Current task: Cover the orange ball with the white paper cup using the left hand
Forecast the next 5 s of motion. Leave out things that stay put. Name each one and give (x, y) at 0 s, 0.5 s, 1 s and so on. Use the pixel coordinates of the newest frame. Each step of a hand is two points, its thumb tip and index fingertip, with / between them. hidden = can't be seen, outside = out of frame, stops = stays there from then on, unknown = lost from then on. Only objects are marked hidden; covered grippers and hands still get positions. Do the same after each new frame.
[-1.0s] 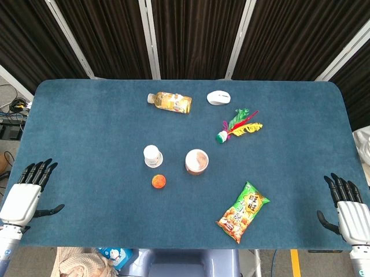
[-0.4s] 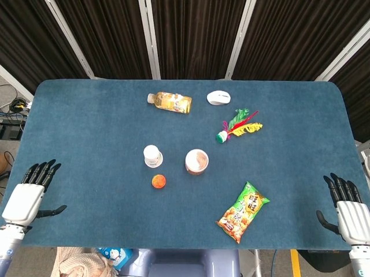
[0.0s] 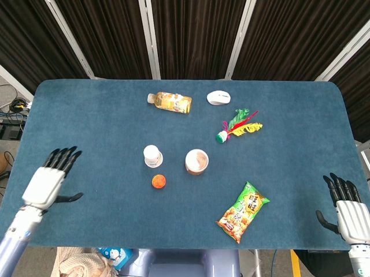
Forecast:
white paper cup: (153, 156) (153, 156) (153, 156) (153, 156) (153, 158) (160, 163) (158, 177) (157, 181) (157, 185) stops
left robot hand: (83, 194)/(81, 152) (123, 170)/(127, 131) (149, 163)/(154, 130) (154, 163)/(158, 134) (156, 161)/(157, 140) (161, 168)/(164, 145) (157, 182)/(163, 159) (156, 185)/(162, 159) (145, 189)/(153, 153) (110, 194)/(112, 154) (75, 202)/(71, 159)

